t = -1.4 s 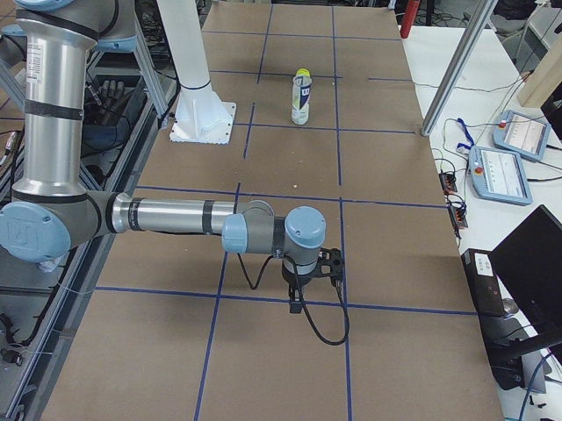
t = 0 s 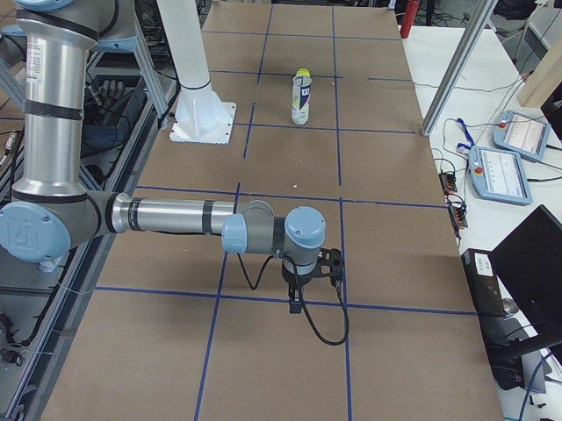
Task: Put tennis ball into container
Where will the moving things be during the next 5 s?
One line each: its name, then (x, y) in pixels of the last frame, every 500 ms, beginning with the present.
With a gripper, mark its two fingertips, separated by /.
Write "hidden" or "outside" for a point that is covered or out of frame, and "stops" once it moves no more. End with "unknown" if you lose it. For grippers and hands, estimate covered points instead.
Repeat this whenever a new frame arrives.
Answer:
yellow tennis ball: (303, 75) (303, 75) (303, 75) (303, 75) (303, 75) (303, 75) (303, 75) (302, 75) (305, 65) (309, 47) (311, 42)
right gripper: outside outside (320, 36)/(318, 30) (316, 50)/(314, 44) (311, 69)/(310, 62) (308, 74)/(307, 67) (306, 77)/(304, 71) (305, 77)/(302, 71) (308, 68)/(305, 62) (315, 52)/(311, 46) (317, 48)/(312, 40)

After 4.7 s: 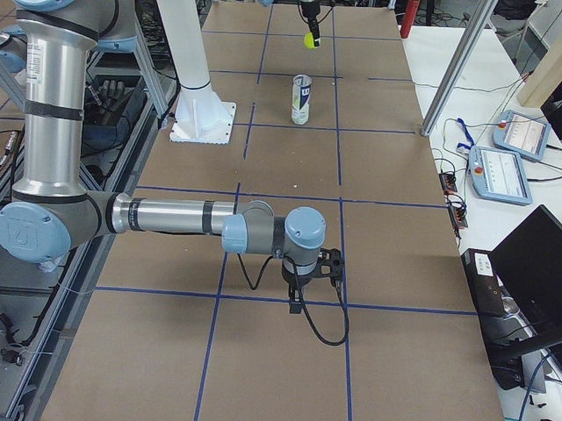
yellow tennis ball: (311, 40) (311, 44) (308, 52) (305, 61) (302, 71) (302, 80) (302, 84) stops
right gripper: (317, 46)/(313, 39) (318, 49)/(312, 41) (315, 58)/(308, 49) (312, 67)/(304, 58) (309, 75)/(301, 66) (310, 75)/(301, 65) (314, 67)/(306, 56) (321, 50)/(316, 40) (328, 33)/(326, 25) outside outside

